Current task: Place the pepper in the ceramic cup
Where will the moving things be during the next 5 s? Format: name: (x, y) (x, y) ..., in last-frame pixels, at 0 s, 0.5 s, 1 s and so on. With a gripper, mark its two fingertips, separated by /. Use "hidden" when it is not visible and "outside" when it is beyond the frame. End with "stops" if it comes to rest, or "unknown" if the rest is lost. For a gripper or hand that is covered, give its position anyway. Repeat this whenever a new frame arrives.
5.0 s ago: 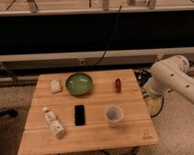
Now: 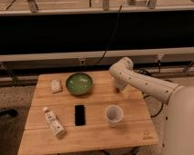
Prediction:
robot's right gripper: (125, 98)/(113, 85) (124, 98)/(111, 85) (123, 98)/(110, 86) (122, 98)/(108, 87) (120, 98)/(105, 87) (117, 99)/(101, 88) (115, 97)/(99, 87) (120, 91)/(104, 82) (126, 89)/(110, 79) (125, 89)/(110, 81) (125, 90)/(110, 82)

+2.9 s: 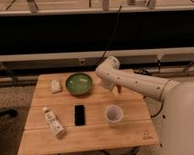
red pepper: (118, 86) (118, 86) (118, 86) (118, 86) (118, 86) (118, 87) (117, 89) (117, 91) (117, 93) (117, 95) (117, 97)
robot's right gripper: (115, 98)/(99, 88) (118, 93)/(103, 83) (125, 89)/(109, 79) (126, 89)/(110, 80) (125, 90)/(110, 82) (126, 89)/(110, 83) (128, 90)/(112, 83) (124, 90)/(116, 86) (121, 87)/(120, 87) (121, 87)/(120, 87) (125, 88)/(124, 87)

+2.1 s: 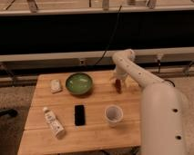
red pepper: (118, 86) (118, 88) (117, 89) (117, 91) (117, 93) (117, 95) (116, 97) (116, 99) (116, 101) (116, 103) (115, 105)
robot's right gripper: (125, 90)/(110, 82) (126, 89)/(111, 83) (127, 90)/(113, 84) (123, 90)/(117, 87) (121, 87)/(120, 86) (122, 87)/(121, 86) (125, 87)/(124, 87) (128, 91)/(127, 91) (127, 96)/(126, 96) (121, 98)/(119, 98) (116, 102)/(114, 101)

